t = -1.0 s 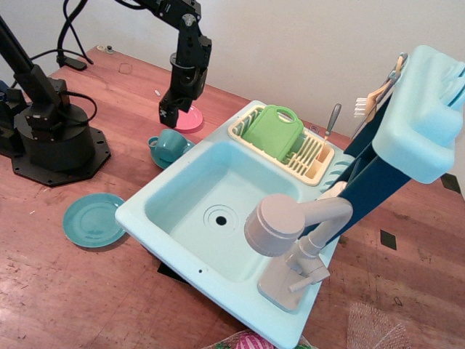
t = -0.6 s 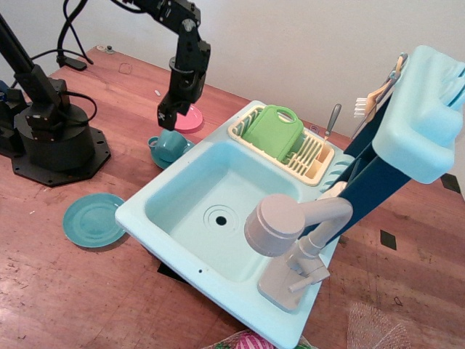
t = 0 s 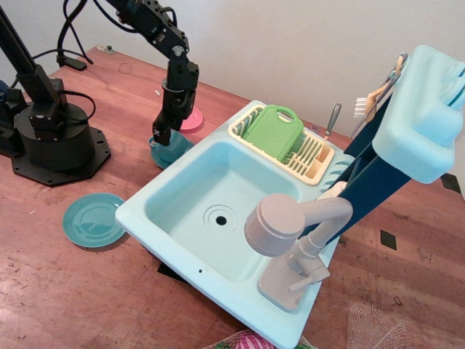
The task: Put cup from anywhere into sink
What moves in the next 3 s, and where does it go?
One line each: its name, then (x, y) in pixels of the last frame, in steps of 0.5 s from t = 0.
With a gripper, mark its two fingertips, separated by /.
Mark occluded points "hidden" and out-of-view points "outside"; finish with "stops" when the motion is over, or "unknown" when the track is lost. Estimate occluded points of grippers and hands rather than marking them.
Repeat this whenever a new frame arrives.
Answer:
teal cup: (170, 146) (172, 138) (187, 142) (217, 108) (248, 75) (261, 154) (225, 188)
robot gripper: (165, 145)/(155, 139) (166, 151)/(157, 145) (183, 153)/(174, 146) (213, 117)/(201, 108) (242, 81)/(227, 71) (252, 160)/(233, 147) (214, 195)/(197, 180)

